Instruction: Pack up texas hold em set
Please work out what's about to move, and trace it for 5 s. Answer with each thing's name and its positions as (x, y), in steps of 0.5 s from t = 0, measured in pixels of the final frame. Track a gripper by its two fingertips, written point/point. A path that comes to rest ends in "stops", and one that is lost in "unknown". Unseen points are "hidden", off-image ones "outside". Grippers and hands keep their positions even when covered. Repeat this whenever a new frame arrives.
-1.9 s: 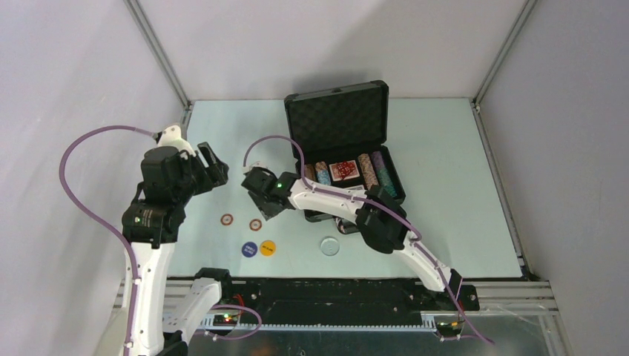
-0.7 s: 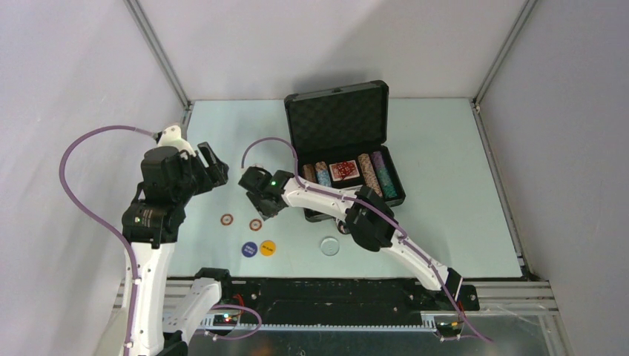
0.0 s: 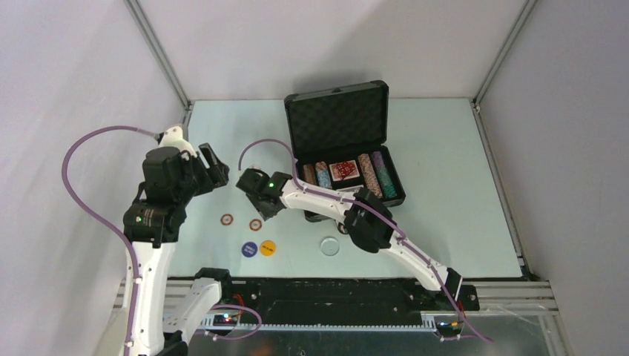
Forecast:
robot's left gripper: (204, 174)/(226, 167) (204, 174)/(226, 167) (205, 174)/(227, 167) (205, 174)/(227, 167) (205, 174)/(227, 167) (205, 174)/(227, 167) (205, 174)/(227, 167) (206, 176)/(229, 169) (206, 176)/(229, 169) (218, 181)/(238, 175) (241, 186)/(258, 179)
robot's right gripper: (270, 214)/(277, 208) (279, 217)/(288, 211) (265, 214)/(279, 204) (268, 212)/(278, 205) (273, 212)/(281, 207) (287, 222)/(295, 216) (287, 227)/(295, 221) (287, 226)/(295, 220) (285, 219)/(294, 212) (302, 206)/(311, 200) (313, 208)/(322, 203)

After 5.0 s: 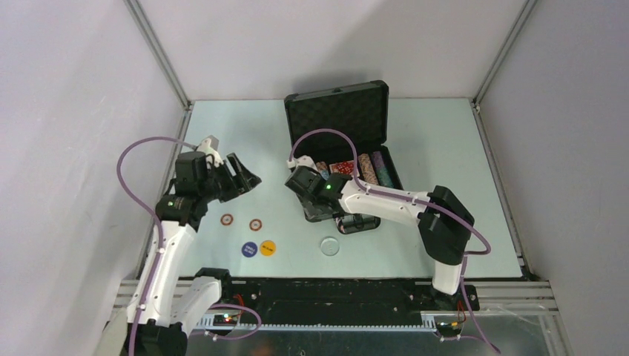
robot's left gripper: (243, 187)/(259, 179) (262, 188)/(274, 179) (277, 181)/(283, 173) (292, 185)/(296, 178) (301, 187)/(305, 182) (305, 191)/(309, 187) (307, 192)/(311, 189) (309, 193)/(312, 189) (311, 194)/(314, 191) stops
robot's right gripper: (313, 208)/(322, 203) (312, 203)/(322, 198) (309, 200)/(319, 194) (308, 197)/(318, 191) stops

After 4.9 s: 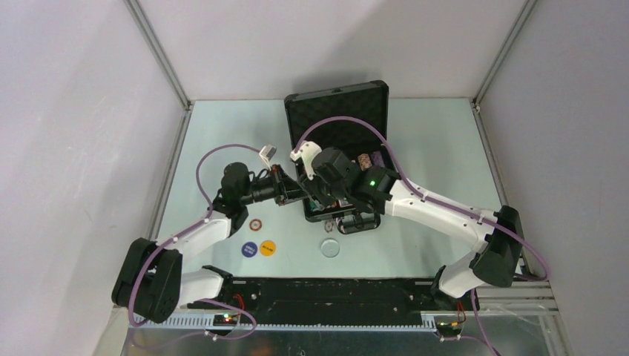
purple and white poker chip: (328, 225) (328, 232) hidden hidden hidden hidden hidden hidden hidden hidden (320, 236)
robot's left gripper: (314, 192)/(314, 192) (312, 190)/(314, 189) (297, 197)/(300, 194) (283, 198)/(288, 194) (282, 199)/(288, 195) (283, 199)/(288, 195) (283, 200)/(288, 195) (283, 200)/(289, 196) (296, 211)/(301, 207) (304, 205)/(309, 200) (309, 196)/(314, 190)
robot's right gripper: (312, 196)/(319, 188) (334, 203)/(350, 195) (320, 233)/(336, 228) (316, 238)/(333, 232) (316, 232)/(332, 227) (319, 233)/(334, 229) (320, 235)/(329, 231) (311, 230)/(321, 226) (314, 226)/(324, 222) (320, 213)/(331, 208) (322, 201)/(332, 196)

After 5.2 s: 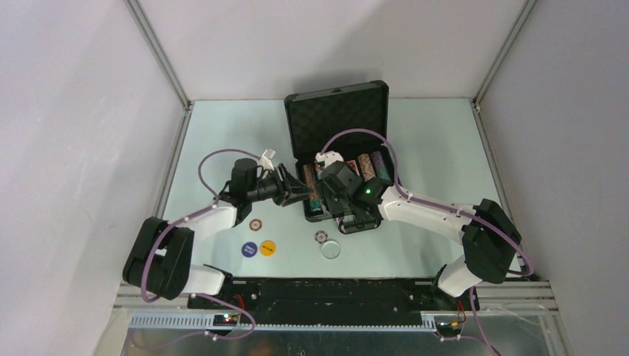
robot's left gripper: (308, 195)/(313, 190) (301, 195)/(306, 190) (290, 195)/(294, 189) (283, 194)/(287, 188) stops
robot's right gripper: (322, 206)/(334, 201) (313, 235)/(331, 225) (313, 243)/(330, 234) (311, 239)/(325, 231) (312, 239)/(325, 231) (315, 236)/(325, 231) (318, 235)/(327, 230) (315, 232)/(331, 225) (316, 241)/(332, 233) (320, 239)/(330, 234) (320, 233)/(329, 229)

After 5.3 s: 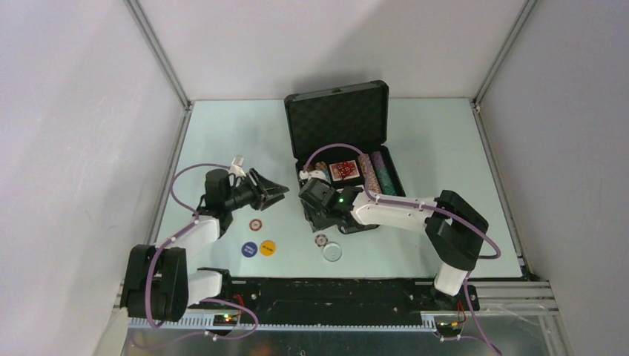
robot's right gripper: (314, 225)/(324, 221) (313, 239)/(330, 231) (316, 241)/(328, 234) (315, 245)/(327, 238) (317, 243)/(327, 238) (311, 232)/(321, 227) (310, 231)/(326, 222) (313, 244)/(329, 235) (316, 243)/(327, 236) (317, 242)/(326, 237) (313, 231)/(322, 226)

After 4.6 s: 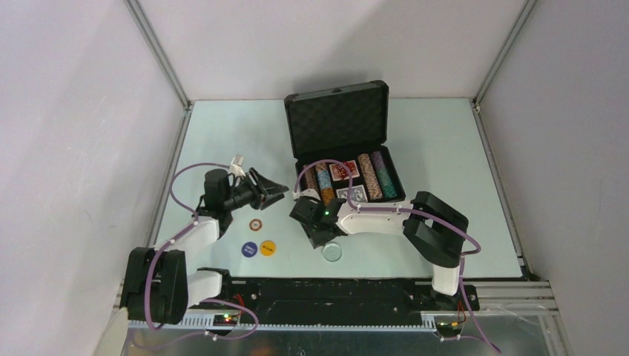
black poker case: (344, 157) (344, 157) (344, 157) (344, 157) (344, 157) (347, 149) stops
robot's right gripper: (317, 242)/(325, 237) (312, 227)/(321, 223) (317, 216)/(327, 212) (323, 223)/(332, 219) (323, 221)/(332, 218) (328, 213)/(338, 210) (327, 210)/(344, 204) (328, 217)/(344, 212) (325, 224)/(339, 218) stops

